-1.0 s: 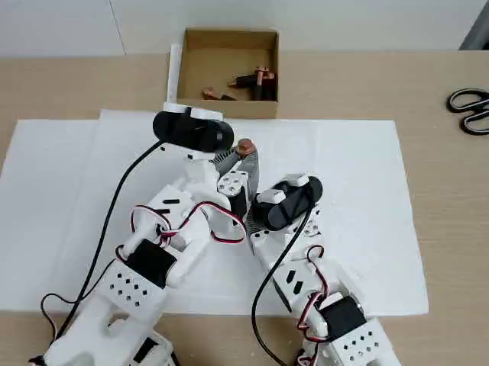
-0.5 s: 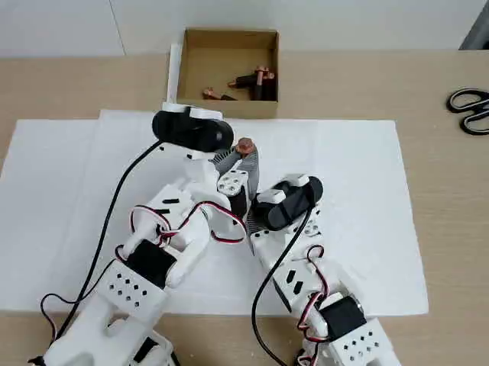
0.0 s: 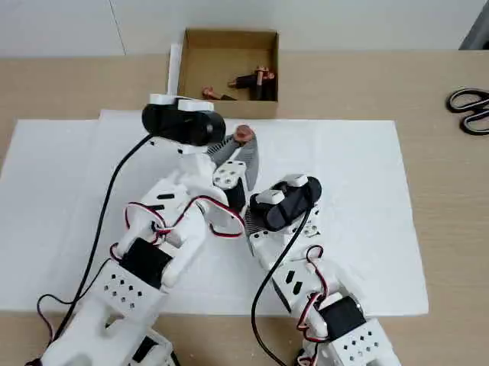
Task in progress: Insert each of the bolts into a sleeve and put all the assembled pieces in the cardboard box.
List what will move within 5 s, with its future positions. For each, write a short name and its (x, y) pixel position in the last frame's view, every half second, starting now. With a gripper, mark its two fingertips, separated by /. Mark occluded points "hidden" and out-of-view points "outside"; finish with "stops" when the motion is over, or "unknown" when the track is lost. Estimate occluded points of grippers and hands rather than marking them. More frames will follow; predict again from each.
copper bolt: (243, 137) (251, 149) (255, 159) (257, 172) (256, 185) (268, 189) (292, 173) hidden hidden hidden (256, 96)
left gripper: (237, 136)/(253, 134) (244, 147)/(260, 146) (249, 156)/(264, 156) (251, 169)/(266, 169) (250, 182)/(265, 182) (192, 181)/(222, 179) (115, 184)/(168, 181) (116, 187)/(169, 184) (116, 187)/(169, 184) (114, 183)/(167, 179) (101, 184)/(151, 179)
right gripper: (248, 200)/(261, 195) (248, 200)/(261, 196) (249, 201)/(261, 196) (249, 201)/(261, 196) (248, 201)/(260, 196) (261, 198)/(274, 193) (283, 177)/(297, 173) (262, 40)/(275, 37) (235, 70)/(248, 66) (235, 70)/(274, 62) (247, 32)/(304, 23)

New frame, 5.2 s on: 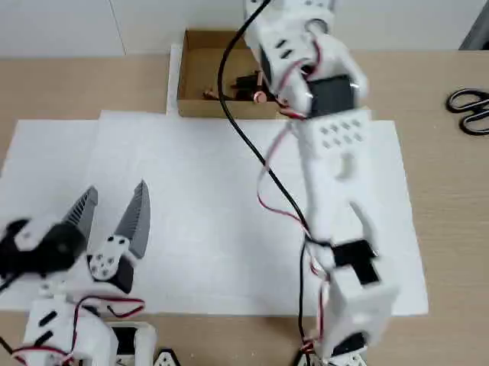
left gripper: (93, 186)/(143, 180) (110, 177)/(154, 171) (124, 179)/(163, 174) (128, 187)/(167, 183) (131, 196)/(169, 192) (134, 204)/(171, 202) stops
right gripper: (255, 9)/(317, 0) (315, 91)/(405, 87) (309, 164)/(382, 161) (300, 188)/(366, 184) (296, 199)/(358, 197) (291, 211)/(351, 209) stops

